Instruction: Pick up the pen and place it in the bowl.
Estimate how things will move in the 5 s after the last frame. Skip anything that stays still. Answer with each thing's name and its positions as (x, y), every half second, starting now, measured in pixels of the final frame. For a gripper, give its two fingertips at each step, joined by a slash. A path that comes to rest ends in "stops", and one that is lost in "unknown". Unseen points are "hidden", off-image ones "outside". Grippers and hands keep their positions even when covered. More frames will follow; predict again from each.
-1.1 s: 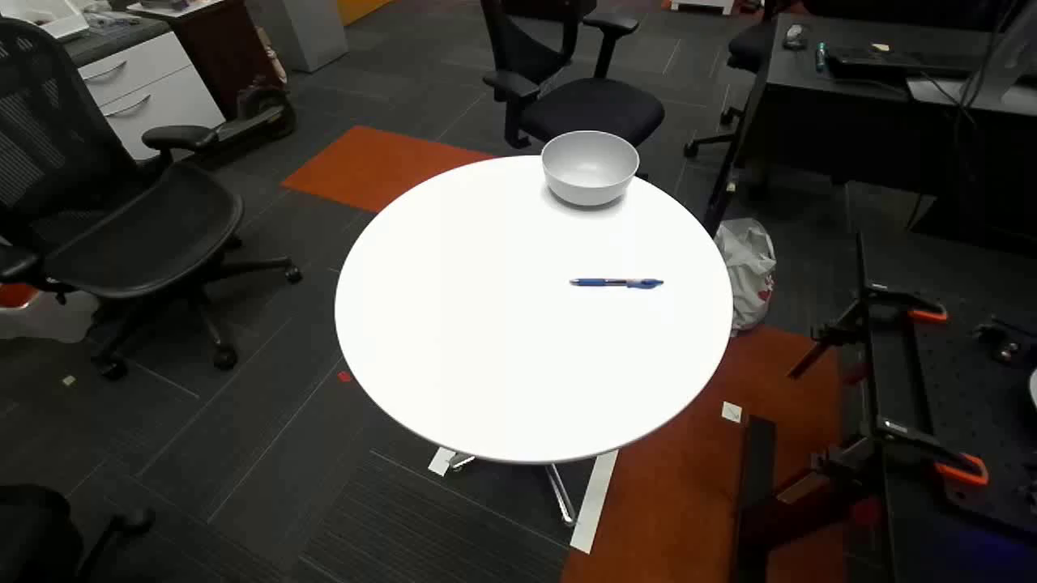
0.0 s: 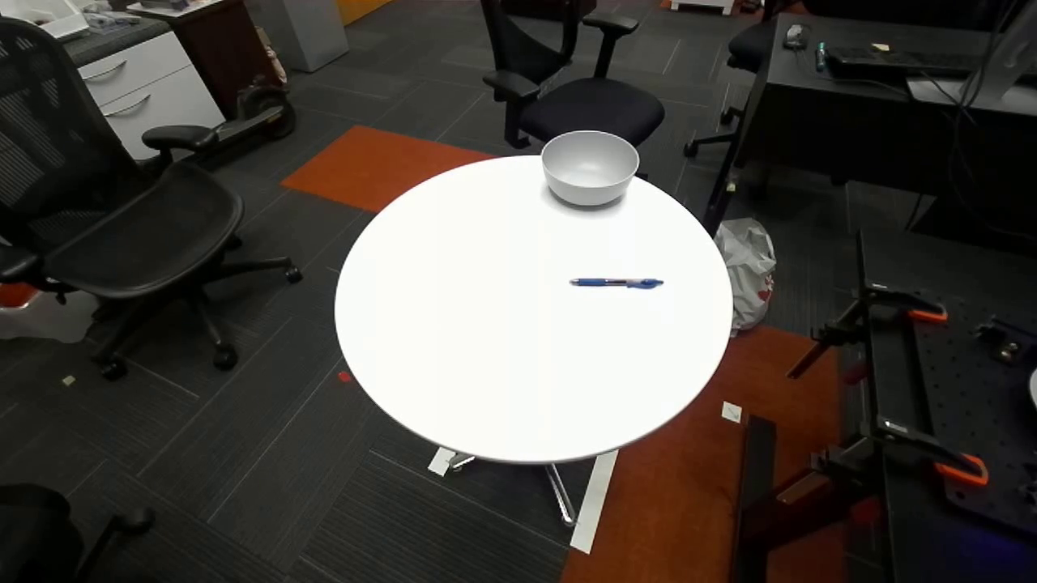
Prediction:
gripper: outside outside (835, 90)/(882, 169) (826, 133)/(866, 206) (820, 134)/(859, 206) (741, 165)/(762, 230) (703, 206)/(724, 264) (672, 229)/(688, 279) (643, 231)/(655, 276) (619, 240)/(629, 283) (606, 245)/(615, 286)

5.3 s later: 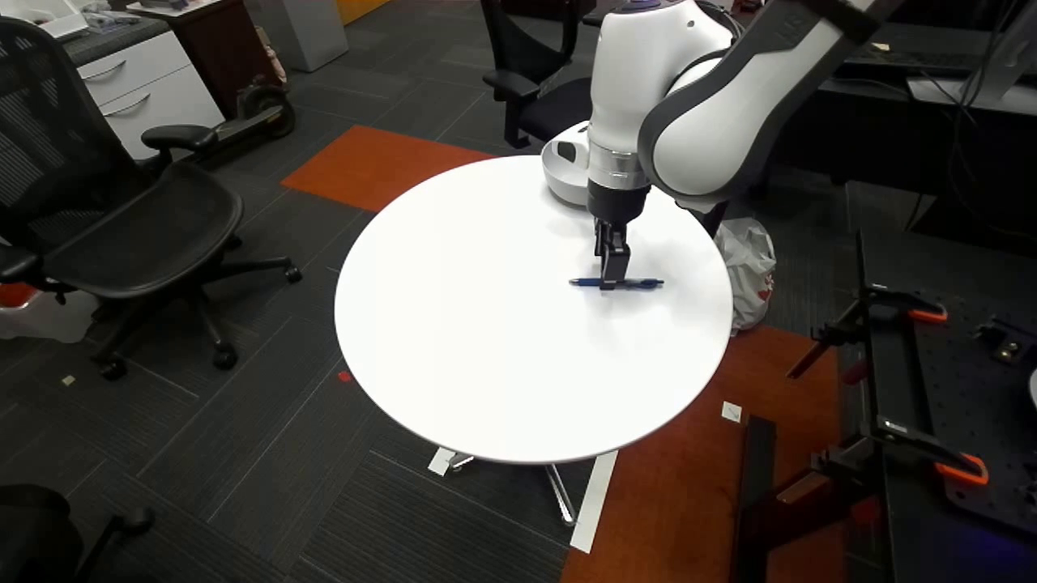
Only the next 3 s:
blue pen: (617, 283) (616, 275) (612, 257) (614, 172) (633, 102) (620, 89) (603, 119)
gripper: (601, 253)/(608, 286) (600, 270)/(602, 279) (595, 260)/(596, 266) (594, 163)/(593, 169) (622, 86)/(618, 91) (610, 79)/(606, 83) (599, 85)/(591, 92)

